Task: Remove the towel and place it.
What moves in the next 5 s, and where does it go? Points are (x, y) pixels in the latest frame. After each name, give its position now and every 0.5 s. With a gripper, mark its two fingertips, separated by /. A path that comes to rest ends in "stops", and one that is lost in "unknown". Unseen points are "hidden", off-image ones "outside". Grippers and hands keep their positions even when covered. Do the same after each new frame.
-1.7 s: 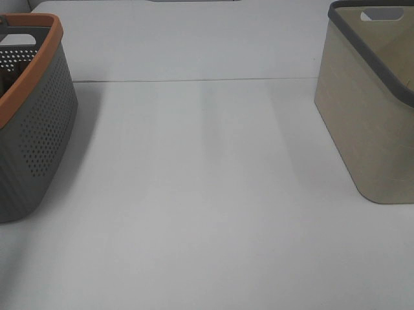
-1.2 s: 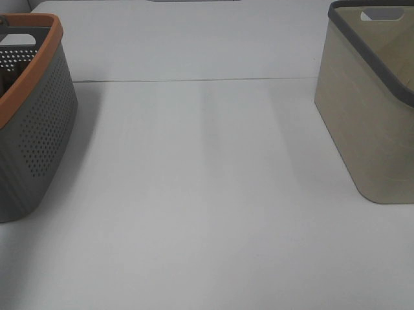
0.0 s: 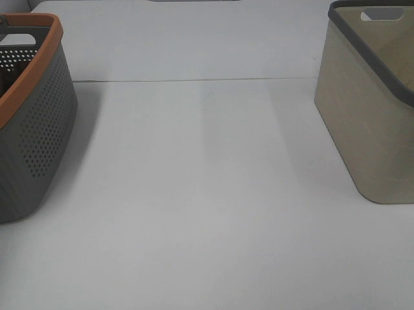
brown towel: hidden hidden hidden hidden hidden hidden (3, 74) (8, 54) (46, 42) (130, 41) (191, 47)

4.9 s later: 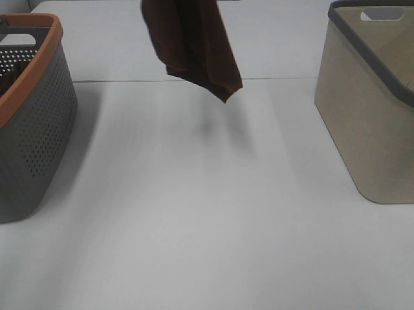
brown towel: (193, 40) (188, 66) (201, 73) (214, 78) (215, 81) (217, 80) (221, 78) (225, 75) (220, 77) (219, 72) (225, 74)
right gripper: outside (410, 154)/(411, 134) (342, 124)/(341, 106) (269, 91)/(266, 76) (228, 132)/(226, 96) (217, 134)/(221, 102) (214, 123)/(213, 99) (221, 105)/(223, 93) (227, 97)/(229, 90) (220, 96)/(223, 90) (221, 90)/(224, 85)

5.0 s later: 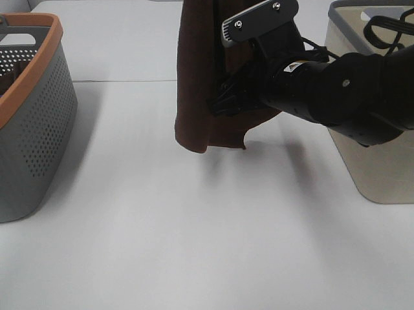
brown towel: (225, 74) (225, 71) (228, 70) (204, 67) (169, 70) (175, 87) (189, 79) (199, 56) (209, 38) (213, 54) (213, 78)
right gripper: (221, 90)/(224, 85) (222, 89)/(225, 84) (224, 89)/(227, 84) (223, 88)/(226, 83) (216, 84)/(220, 79) (222, 80)/(227, 76) (254, 70)/(259, 68) outside outside (268, 15)/(274, 15) (269, 56)/(274, 56)

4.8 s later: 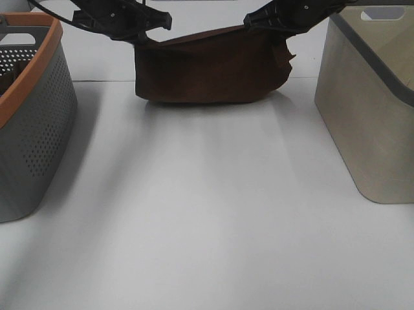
brown towel: (213, 67) (212, 94) (211, 105) (212, 115) (214, 126) (216, 136) (217, 146) (219, 152) stops
left gripper: (138, 44)/(144, 43) (129, 92)/(134, 91) (121, 107)/(126, 106) (123, 128)/(129, 126) (127, 149)/(133, 147) (126, 159)/(141, 159) (120, 154)/(154, 160) (111, 122)/(160, 131) (52, 3)/(118, 6) (0, 161)/(12, 145) outside
right gripper: (272, 39)/(277, 39) (264, 82)/(269, 82) (265, 101)/(270, 101) (271, 127)/(275, 128) (277, 155)/(282, 156) (276, 169)/(288, 168) (267, 167)/(295, 161) (262, 142)/(303, 136) (291, 46)/(342, 45) (390, 142)/(413, 158) outside

